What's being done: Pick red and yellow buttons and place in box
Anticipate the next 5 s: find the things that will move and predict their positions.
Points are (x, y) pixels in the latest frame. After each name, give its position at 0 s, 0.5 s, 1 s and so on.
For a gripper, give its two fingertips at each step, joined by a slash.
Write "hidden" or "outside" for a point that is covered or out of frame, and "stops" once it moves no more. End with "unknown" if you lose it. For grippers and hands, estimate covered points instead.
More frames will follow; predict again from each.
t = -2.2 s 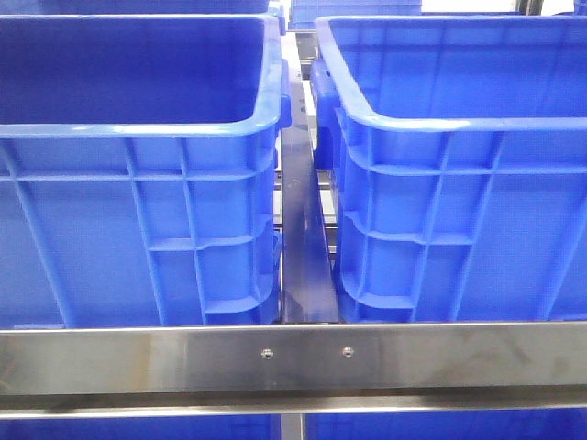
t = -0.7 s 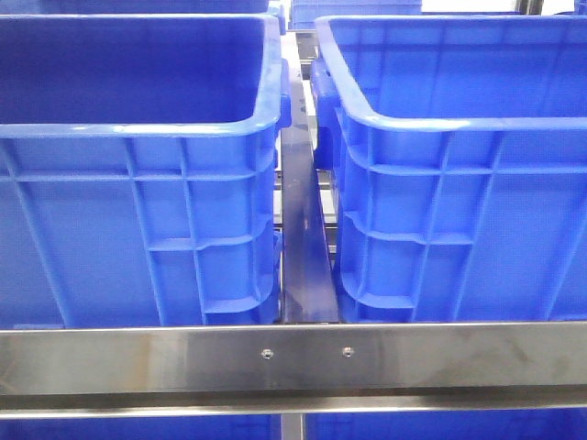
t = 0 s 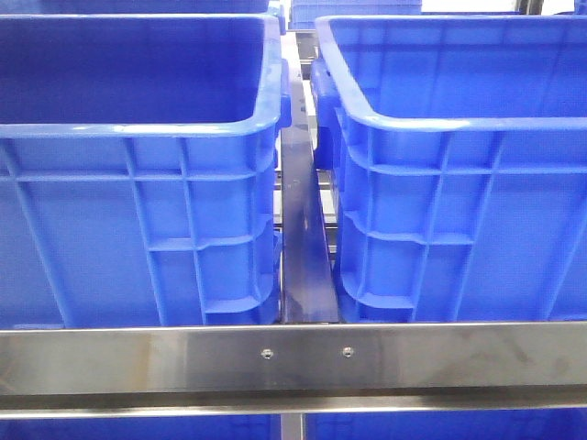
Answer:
left gripper: outside outside (16, 88)/(98, 86) (29, 158)/(106, 155) (47, 195)/(118, 191) (59, 206)/(111, 203) (70, 214)/(99, 213) (30, 104)/(53, 103) (0, 11)/(16, 9) outside outside

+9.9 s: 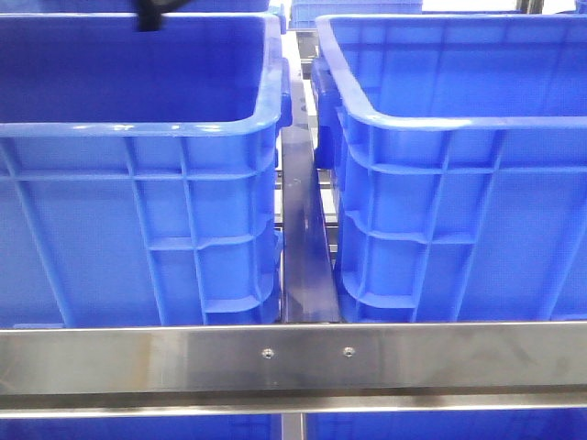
yellow push button: hidden hidden (411, 1) (483, 40) (492, 119) hidden hidden hidden hidden hidden hidden
right gripper: outside outside outside (486, 19)/(498, 37) (488, 100)/(502, 126) (492, 117)/(508, 147) (492, 96)/(523, 151) outside outside outside outside

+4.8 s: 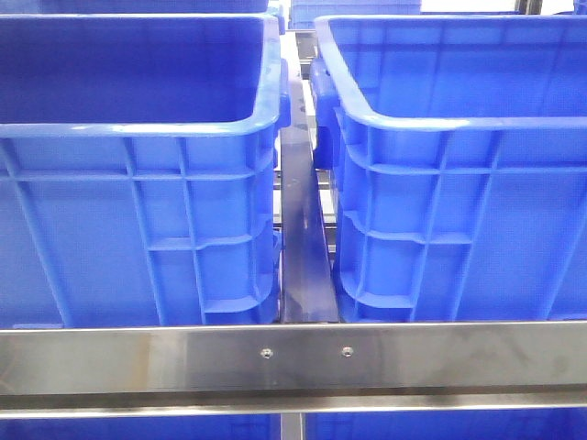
left gripper: outside outside outside outside (0, 156)/(15, 151) (0, 184)/(12, 179) (0, 197)/(8, 193) outside outside outside outside

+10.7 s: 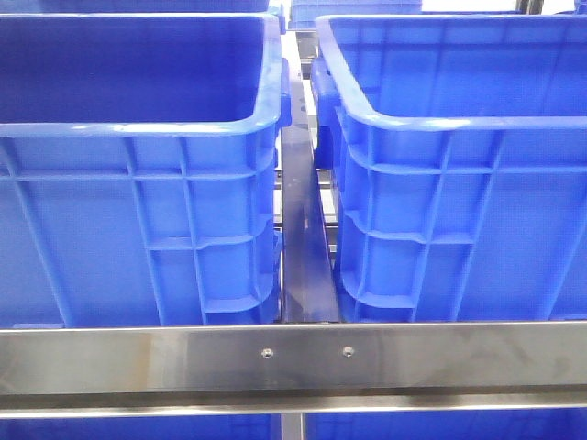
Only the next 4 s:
yellow push button: hidden hidden hidden (585, 115) (552, 110) (529, 113) (505, 116) hidden hidden
right gripper: outside outside outside (579, 104)/(585, 131) (559, 78)/(573, 110) (535, 82)/(555, 125) (512, 86)/(537, 139) (505, 82)/(532, 143) outside

